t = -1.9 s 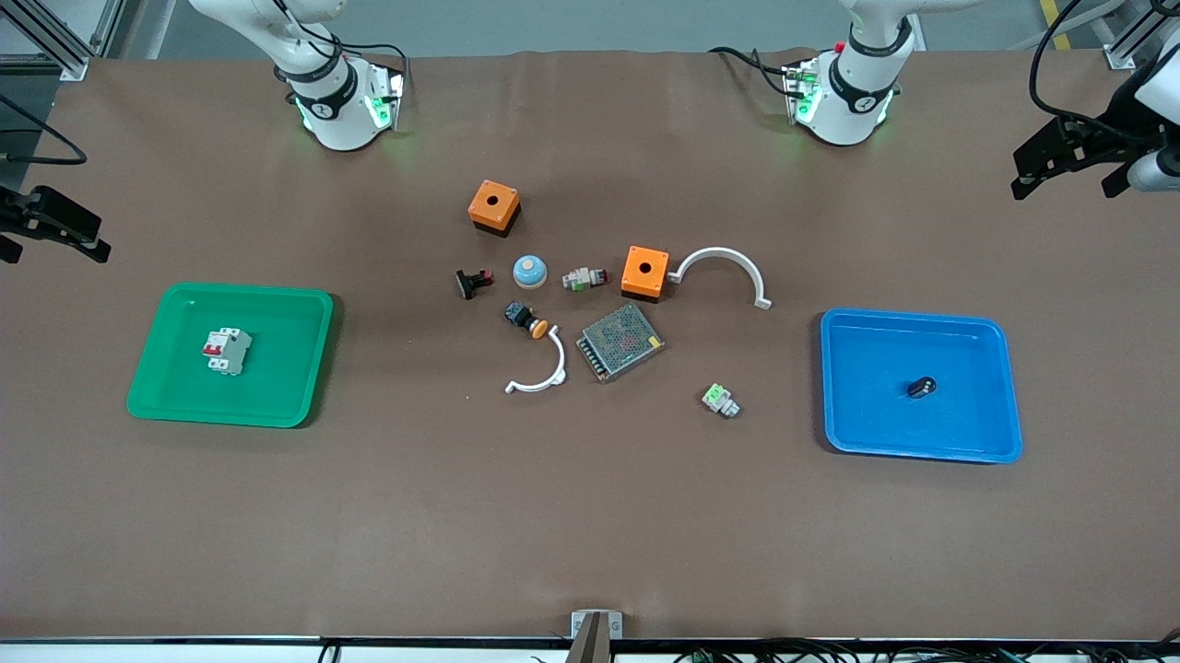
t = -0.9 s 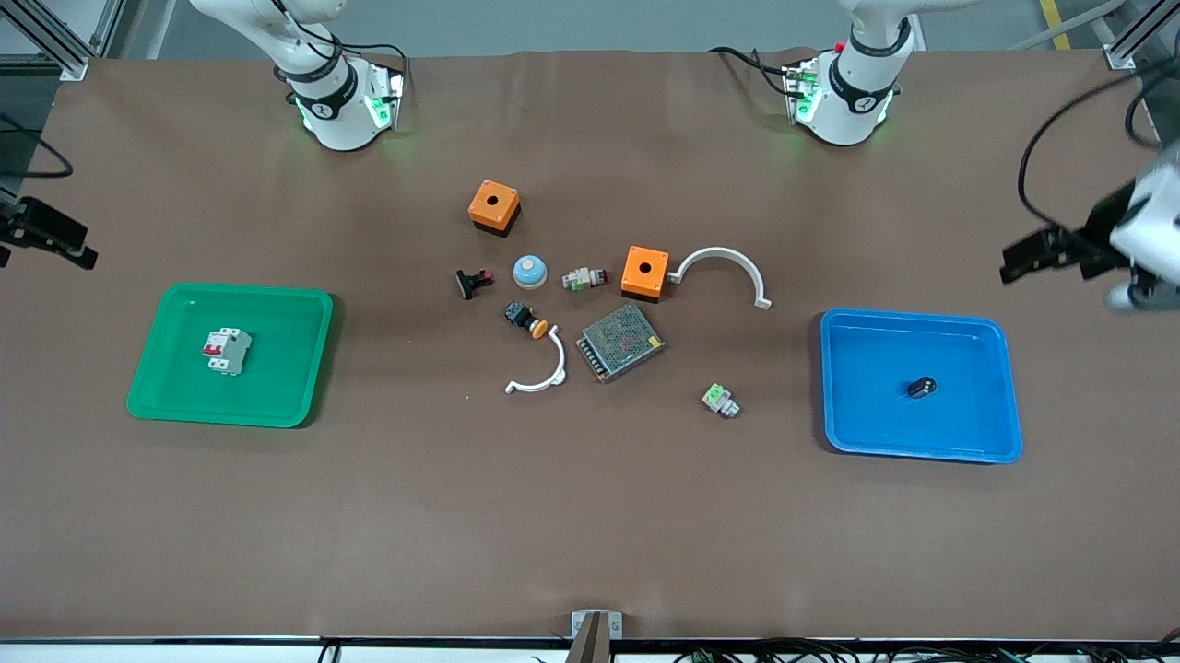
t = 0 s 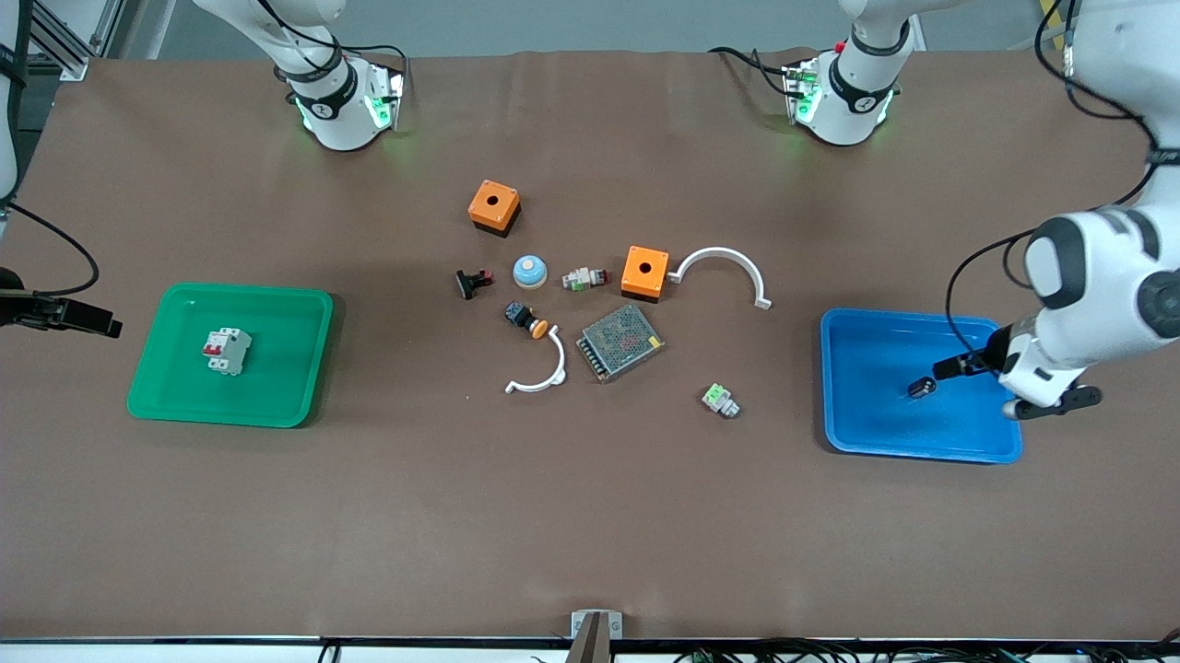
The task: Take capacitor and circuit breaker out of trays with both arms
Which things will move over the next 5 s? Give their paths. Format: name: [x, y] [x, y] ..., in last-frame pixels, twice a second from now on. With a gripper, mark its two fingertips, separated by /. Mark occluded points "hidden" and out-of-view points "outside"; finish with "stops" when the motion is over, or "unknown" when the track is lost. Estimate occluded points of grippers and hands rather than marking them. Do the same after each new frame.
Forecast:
black cylindrical capacitor: [920, 387] [920, 387] [925, 390] [929, 393] [891, 383] [797, 355] [728, 331] [718, 322] stops
white circuit breaker with red switches: [227, 350] [227, 350] [227, 350] [227, 350] [227, 350] [227, 350] [223, 348] [260, 359] [359, 376] [445, 372] [475, 367]
robot's left gripper: [940, 374]/[988, 363] [916, 391]/[957, 381] [915, 389]/[940, 382] [925, 399]/[941, 395] [899, 389]/[917, 385] [788, 360]/[805, 354] [729, 333]/[744, 326] [715, 323]/[731, 315] [709, 330]/[731, 319] [729, 363]/[773, 340] [830, 413]/[879, 382]
robot's right gripper: [51, 323]/[116, 330] [123, 336]/[178, 343] [155, 332]/[204, 339] [169, 339]/[216, 344] [194, 345]/[237, 350] [211, 347]/[231, 349] [210, 344]/[229, 346] [207, 357]/[230, 359] [345, 371]/[366, 375] [437, 364]/[458, 366] [471, 359]/[491, 360]

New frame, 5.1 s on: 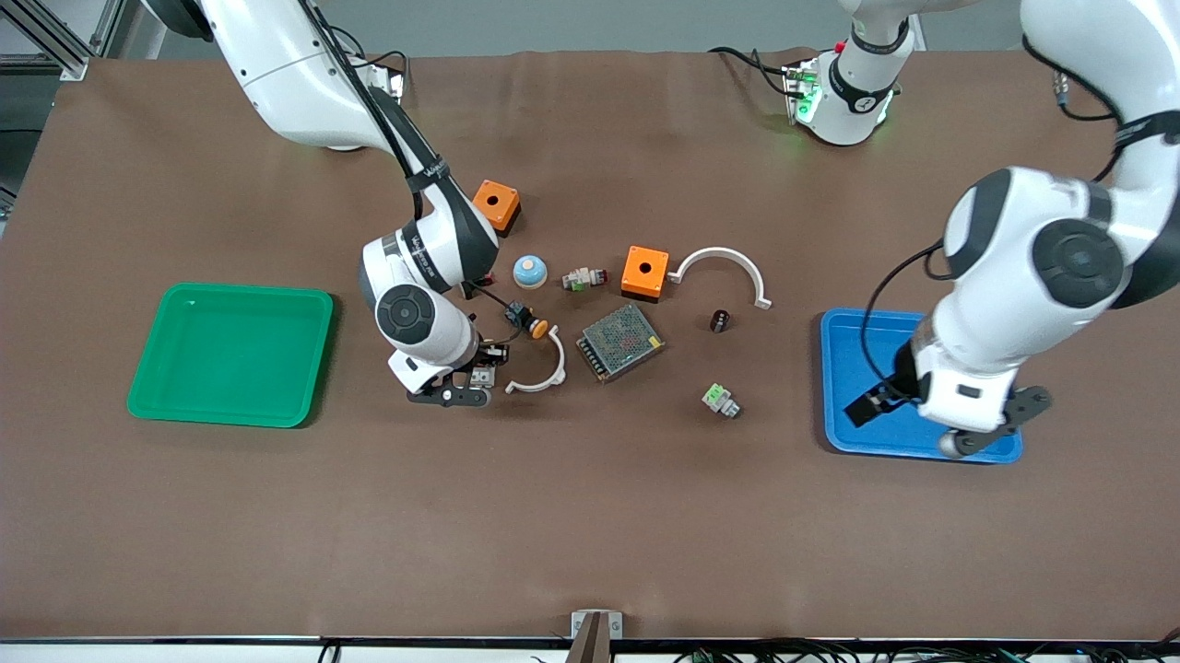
robot's left gripper: [857, 417]/[908, 387] [916, 367]/[980, 340] [995, 277]/[1079, 262] [1058, 206]/[1145, 195] [1064, 194]/[1146, 183] [1039, 200]/[1122, 193] [1027, 198]/[1109, 194] [1016, 203]/[1098, 199] [999, 217]/[1079, 215] [1016, 219]/[1095, 213] [1023, 215]/[1104, 209]
robot's right gripper: [470, 360]/[491, 361] [465, 364]/[495, 365] [395, 337]/[452, 340] [212, 280]/[282, 276] [74, 236]/[151, 232] [20, 225]/[104, 221] stops

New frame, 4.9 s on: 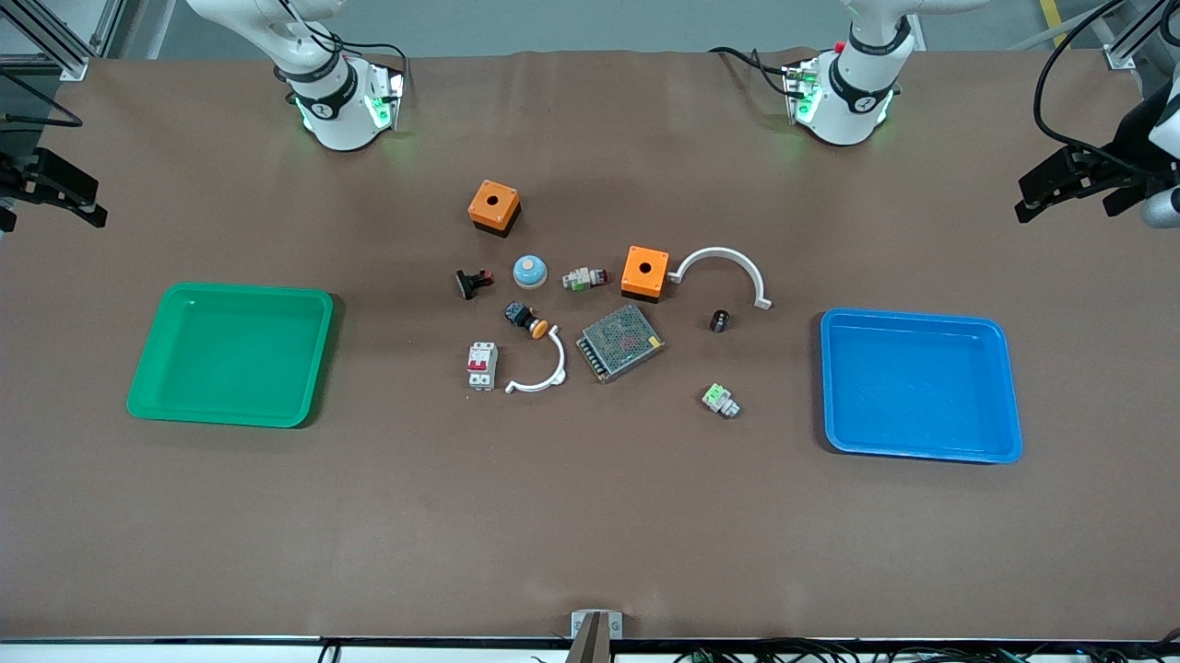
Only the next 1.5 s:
robot's left gripper: [1022, 216]/[1103, 210] [1055, 209]/[1139, 203] [1040, 206]/[1122, 201] [1029, 208]/[1111, 204]

